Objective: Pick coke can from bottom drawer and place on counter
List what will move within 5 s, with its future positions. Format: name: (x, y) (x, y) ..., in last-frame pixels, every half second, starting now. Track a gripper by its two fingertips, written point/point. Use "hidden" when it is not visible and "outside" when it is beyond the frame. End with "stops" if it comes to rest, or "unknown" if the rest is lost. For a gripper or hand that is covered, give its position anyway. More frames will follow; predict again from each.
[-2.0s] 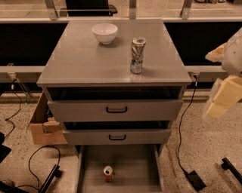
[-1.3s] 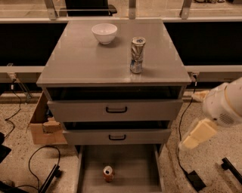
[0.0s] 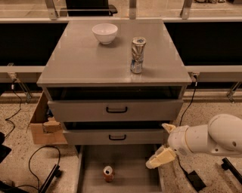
robot gripper: (147, 165)/(163, 125) (136, 170)/(150, 130) (125, 175)/(138, 135) (117, 181)/(129, 143) (114, 185)/(126, 148) (111, 188)/(122, 152) (107, 191)/(115, 161) (104, 191)/(113, 161) (102, 189)/(112, 159) (101, 186)/(110, 160) (100, 184)/(108, 165)

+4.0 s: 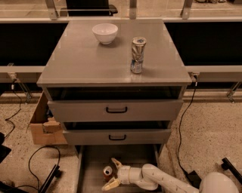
red coke can: (109, 174) (109, 174) (107, 176) (106, 179) (106, 180) (116, 175) (120, 178) (122, 183) (112, 171) (94, 151) (70, 126)
robot gripper: (102, 189)/(112, 159) (101, 186)/(110, 160) (100, 184)/(108, 165) (100, 183)/(105, 170) (100, 183)/(105, 170) (109, 177)/(115, 165) (113, 181)/(120, 166) (113, 187)/(120, 168) (102, 176)/(109, 155) (83, 156)/(91, 134) (56, 129)/(66, 108)

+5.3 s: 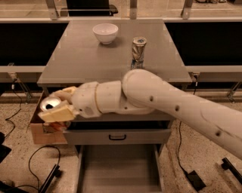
red coke can: (54, 114) (46, 101) (49, 99) (63, 87) (74, 72) (75, 59) (78, 51) (78, 53) (79, 55) stops
robot gripper: (39, 115)/(50, 95) (29, 99)/(41, 81) (33, 97)/(44, 79) (48, 81)/(57, 69) (60, 62)/(68, 55) (60, 46)/(68, 40) (62, 37)/(71, 33) (63, 40)/(71, 35) (64, 43)/(72, 38) stops

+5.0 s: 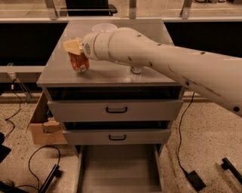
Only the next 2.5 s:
red coke can: (78, 55) (78, 54) (81, 57) (85, 60) stops
robot gripper: (63, 44)/(71, 39) (63, 43)/(71, 39) (56, 46)/(78, 36) (50, 49)/(85, 33) outside outside

